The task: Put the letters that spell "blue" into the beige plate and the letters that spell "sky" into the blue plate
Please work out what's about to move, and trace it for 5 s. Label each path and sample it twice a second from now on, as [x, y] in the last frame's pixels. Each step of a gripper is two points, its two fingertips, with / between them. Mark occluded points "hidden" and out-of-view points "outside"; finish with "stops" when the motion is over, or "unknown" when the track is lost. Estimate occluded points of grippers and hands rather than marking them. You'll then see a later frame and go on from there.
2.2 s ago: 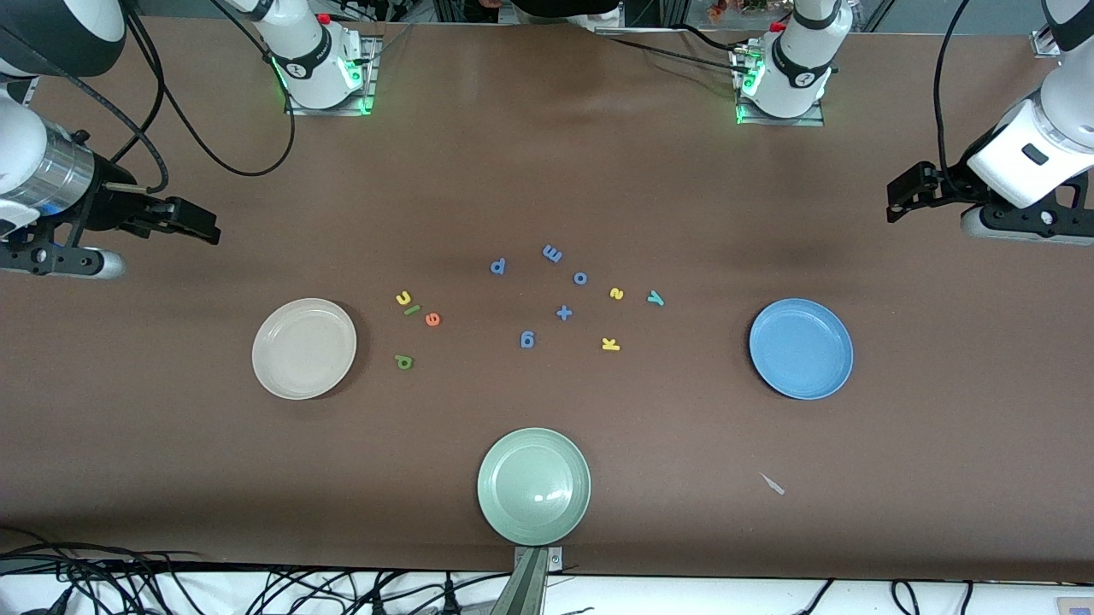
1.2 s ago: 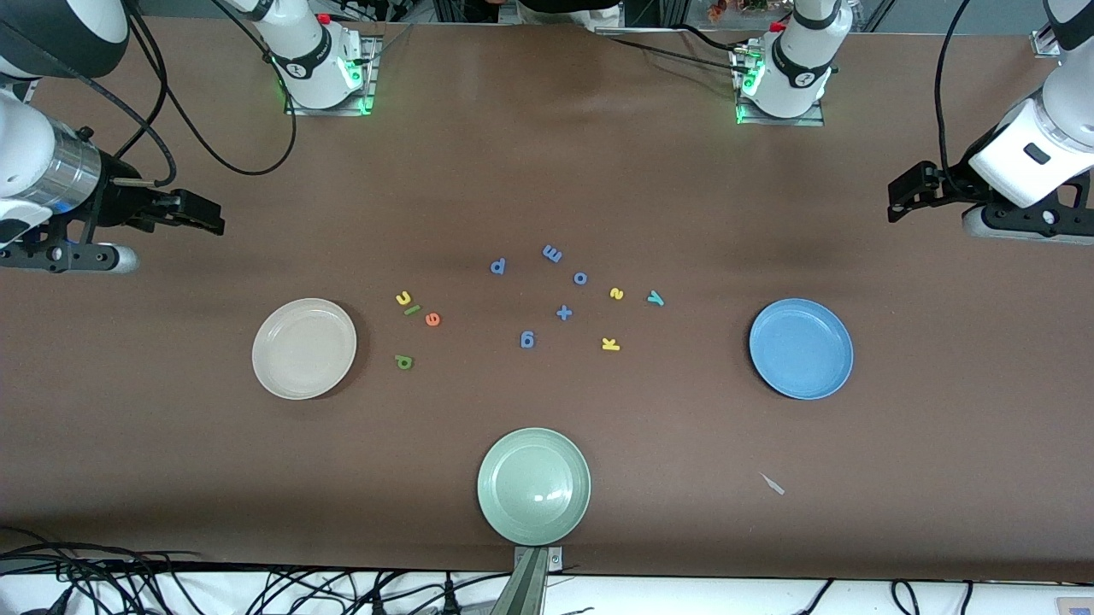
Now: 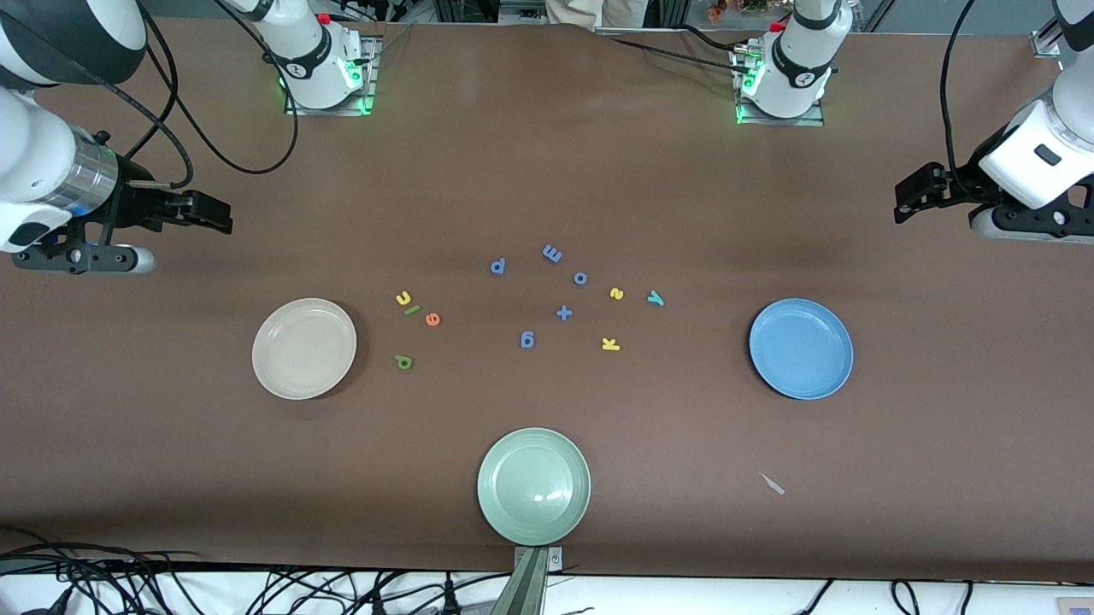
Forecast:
robot's left gripper: [899, 216]/[968, 220] [900, 216]/[969, 220] [900, 216]/[969, 220] [900, 216]/[969, 220] [900, 216]/[969, 220] [900, 216]/[969, 220] [900, 216]/[969, 220] [900, 216]/[969, 220] [900, 216]/[969, 220] [888, 216]/[957, 222] [828, 232]/[891, 242]
robot's right gripper: [164, 227]/[227, 228] [166, 226]/[229, 227] [168, 226]/[232, 227] [169, 225]/[232, 226] [170, 225]/[233, 226] [167, 225]/[230, 227] [161, 227]/[224, 230] [160, 229]/[223, 231] [160, 232]/[224, 234] [174, 243]/[236, 245] [228, 259]/[288, 261]

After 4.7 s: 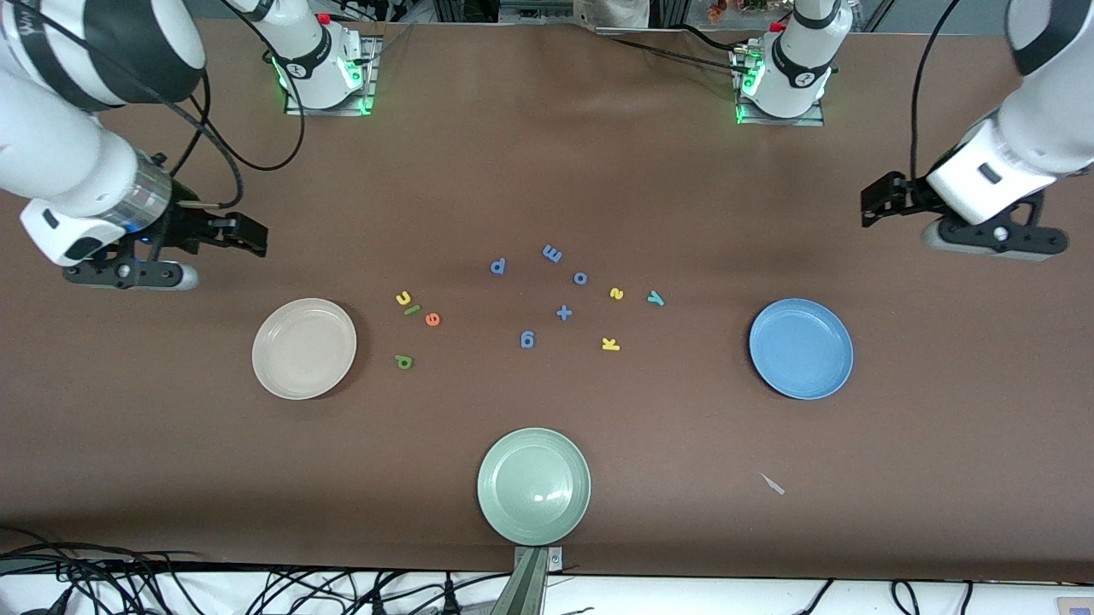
robot's left gripper: [868, 220]/[936, 227] [792, 239]/[853, 248] [699, 262]/[751, 246] [652, 295]/[686, 263] [649, 297]/[668, 276] [642, 299]/[656, 283] [644, 303]/[657, 289] [647, 301]/[654, 293] [681, 302]/[689, 294] [764, 318]/[774, 311] [768, 338]/[787, 326]
robot's right gripper: [198, 249]/[259, 251] [238, 262]/[297, 264] [302, 287]/[355, 292] [351, 324]/[400, 328] [362, 357]/[409, 360] [371, 378]/[416, 380] [376, 376]/[419, 378] [383, 368]/[423, 372] [392, 369]/[415, 371] [396, 370]/[409, 371] [389, 366]/[402, 367]

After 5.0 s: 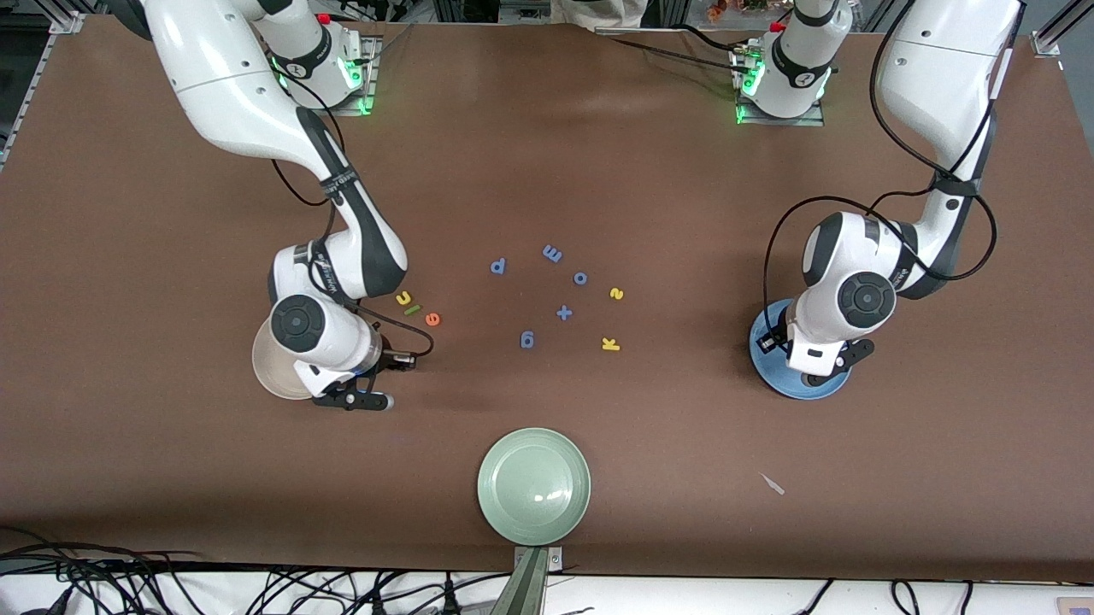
robot's left gripper: [767, 338]/[787, 326] [689, 337]/[729, 316] [611, 350]/[638, 316] [620, 358]/[634, 318] [609, 352]/[621, 312] [606, 343]/[610, 328] [606, 342]/[609, 331] [647, 338]/[653, 327] [729, 341]/[738, 332] [799, 343]/[819, 333] [733, 330]/[780, 318]
robot's right gripper: [388, 365]/[401, 367] [316, 367]/[331, 366] [305, 363]/[341, 361] [379, 335]/[413, 344] [395, 317]/[425, 328] [398, 303]/[428, 314] [399, 300]/[426, 310] [403, 303]/[421, 310] stops

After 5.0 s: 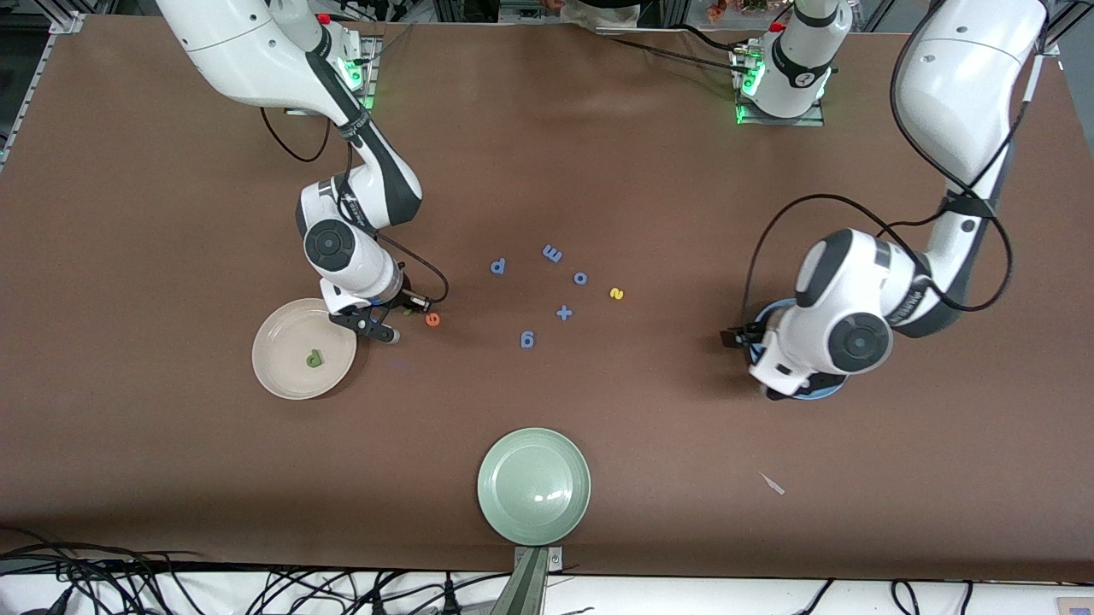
robot's left gripper: [730, 329]/[778, 318] [659, 302]/[702, 284] [627, 294]/[657, 265] [608, 294]/[634, 263] [614, 297]/[632, 276] [616, 292]/[623, 285] [638, 287]/[646, 279] [685, 285]/[695, 278] [746, 293]/[759, 290] [794, 305]/[806, 304] [781, 320]/[792, 320]
robot's right gripper: [407, 305]/[419, 309] [411, 308]/[415, 309] [399, 308]/[401, 308] [364, 311]/[368, 312] [366, 308]/[393, 316] [396, 309]/[433, 323] [422, 309]/[457, 323] [422, 306]/[457, 320] [420, 310]/[451, 323] [426, 316]/[441, 321] [409, 318]/[422, 322]

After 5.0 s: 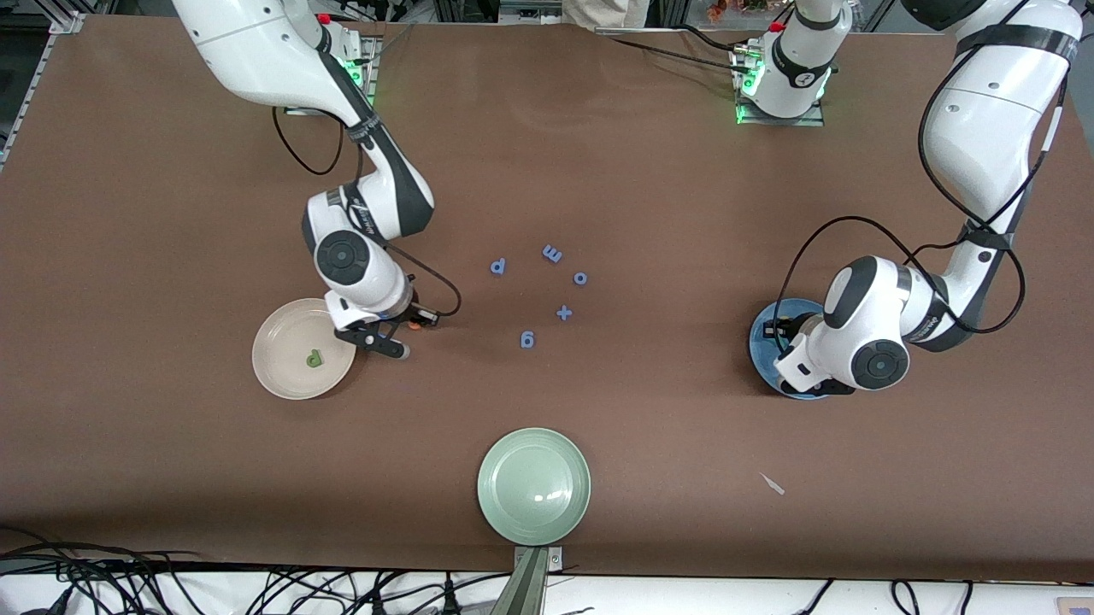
orange letter e: [415, 323] hidden hidden [325, 340] stops
robot's left gripper: [780, 320]/[792, 320] [773, 321]/[804, 321] [776, 316]/[827, 318] [798, 318]/[859, 322] [849, 282]/[916, 296] [846, 234]/[915, 248] [871, 246]/[939, 256] [889, 238]/[960, 246] [889, 229]/[958, 238] stops
robot's right gripper: [408, 318]/[421, 322] [333, 321]/[347, 323] [304, 324]/[332, 328] [344, 316]/[378, 324] [383, 305]/[414, 315] [388, 302]/[417, 311] stops

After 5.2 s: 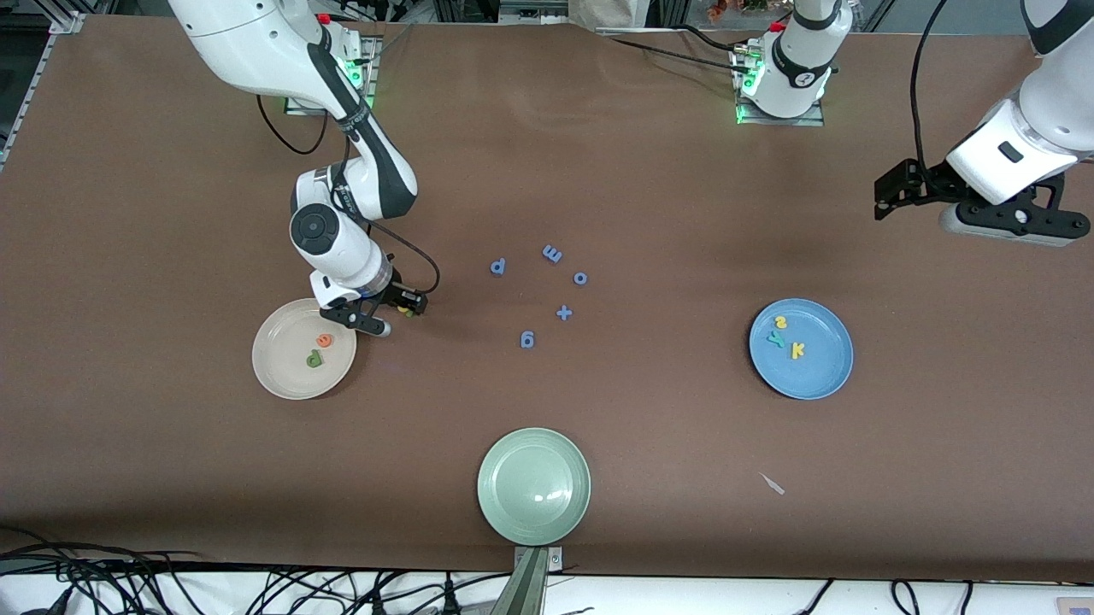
green letter l: [410, 309] hidden hidden [410, 309] hidden hidden hidden hidden [328, 325] stops
robot's right gripper: [393, 304]/[418, 311] [396, 317]/[421, 324] [400, 317]/[425, 325] [410, 309]/[435, 317] [411, 309]/[429, 314] [409, 314]/[413, 315] [390, 314]/[394, 315] [331, 318]/[339, 319] [326, 311]/[359, 319] [388, 290]/[423, 302] [397, 288]/[430, 300]

